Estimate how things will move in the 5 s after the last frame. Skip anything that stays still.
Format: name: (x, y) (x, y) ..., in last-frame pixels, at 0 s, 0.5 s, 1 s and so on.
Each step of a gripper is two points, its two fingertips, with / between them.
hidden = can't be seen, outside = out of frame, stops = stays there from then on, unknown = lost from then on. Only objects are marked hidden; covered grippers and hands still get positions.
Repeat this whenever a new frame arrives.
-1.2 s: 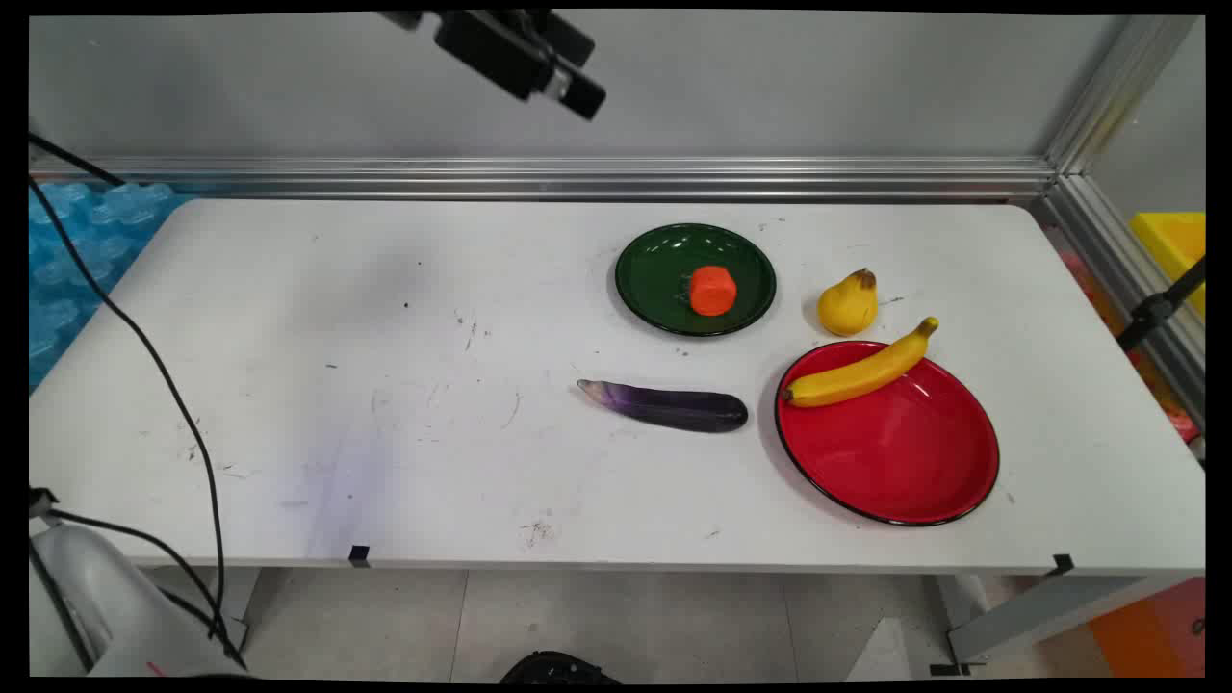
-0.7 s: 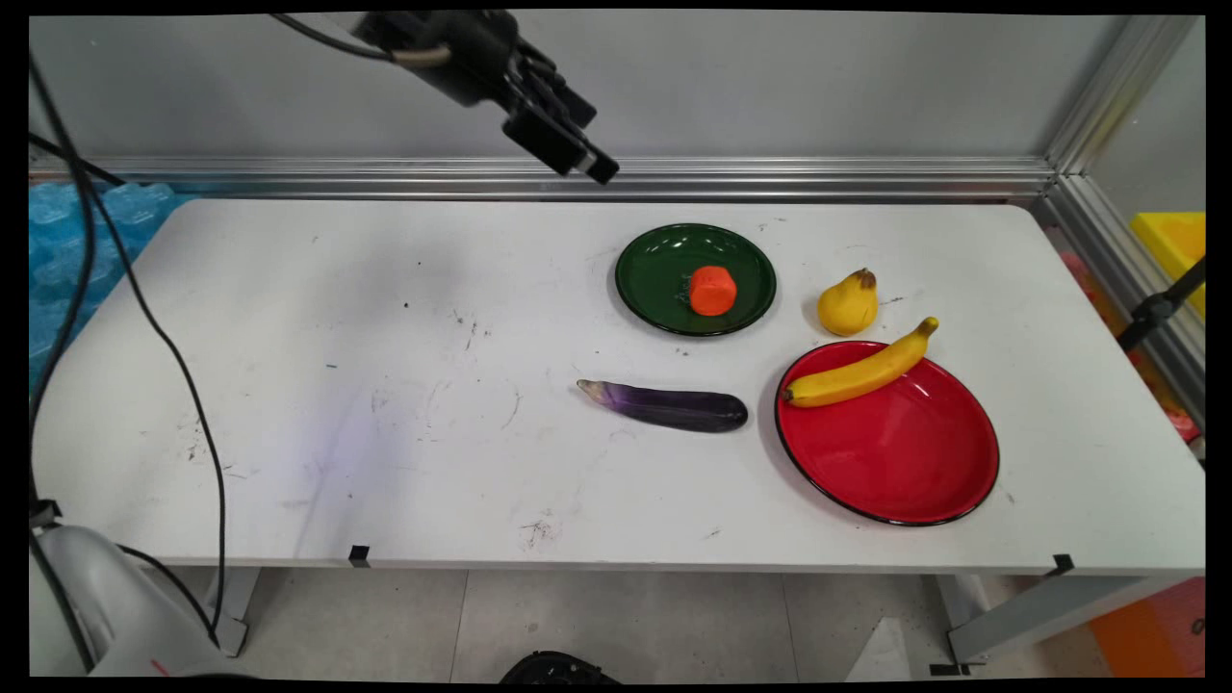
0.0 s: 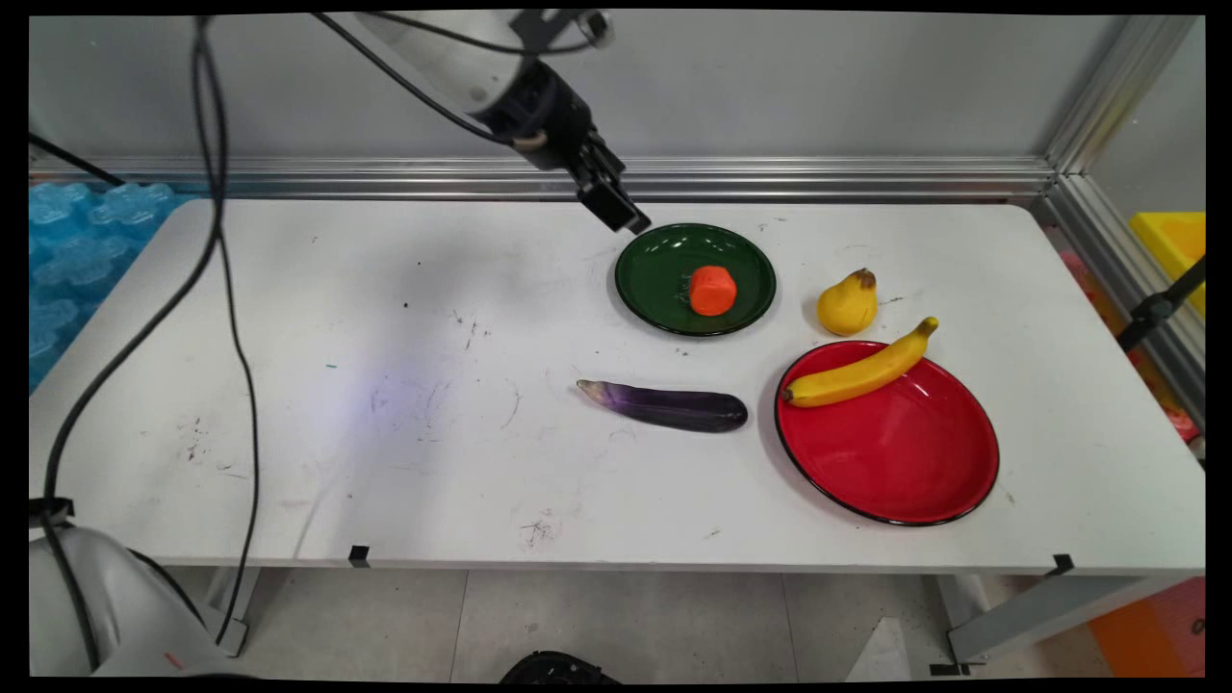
orange toy fruit: (712, 291) (712, 291) (712, 291) (713, 288) (714, 285) (702, 265) (682, 270) (665, 328) (649, 394) (661, 449) (672, 474)
black robot gripper: (637, 227)/(618, 171) (668, 262)/(656, 211) (699, 296)/(695, 250) (703, 301)/(702, 259) (708, 305)/(709, 268) (694, 288)/(698, 246) (669, 297)/(682, 251) (649, 355)/(665, 306) (630, 420)/(647, 369) (647, 478)/(657, 426) (661, 508)/(667, 451)

